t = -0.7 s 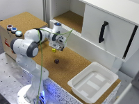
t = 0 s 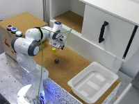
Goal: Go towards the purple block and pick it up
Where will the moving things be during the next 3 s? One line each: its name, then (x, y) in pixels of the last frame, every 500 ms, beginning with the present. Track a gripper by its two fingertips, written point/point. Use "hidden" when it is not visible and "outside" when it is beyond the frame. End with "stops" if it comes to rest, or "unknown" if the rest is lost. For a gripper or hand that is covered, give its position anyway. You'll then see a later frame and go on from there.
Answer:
gripper: (61, 47)/(55, 45) (61, 49)/(55, 47) (62, 55)/(56, 52) (61, 59)/(55, 55) (60, 59)/(54, 56) (60, 60)/(54, 57) (59, 60)/(54, 57)

